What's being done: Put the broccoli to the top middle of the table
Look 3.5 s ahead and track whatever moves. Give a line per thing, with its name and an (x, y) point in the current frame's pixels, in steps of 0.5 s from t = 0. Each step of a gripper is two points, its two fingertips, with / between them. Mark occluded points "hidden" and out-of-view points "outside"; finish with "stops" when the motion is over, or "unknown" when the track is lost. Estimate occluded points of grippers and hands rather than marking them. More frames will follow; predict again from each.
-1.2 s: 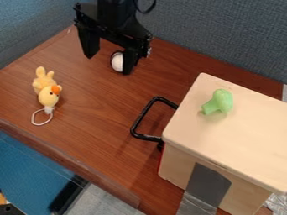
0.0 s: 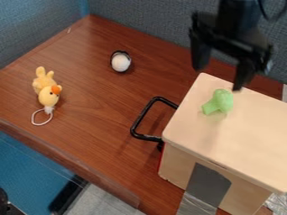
green toy broccoli: (219, 102) (218, 98) (211, 74) (190, 58) (165, 63) (165, 72) (165, 78) (165, 78)
black robot gripper: (198, 70)/(235, 90) (206, 89)/(236, 108) (201, 71)/(223, 84) (181, 56)/(201, 65) (158, 61)/(175, 70) (154, 66)/(176, 76) (152, 58)/(179, 69) (148, 41)/(177, 53)

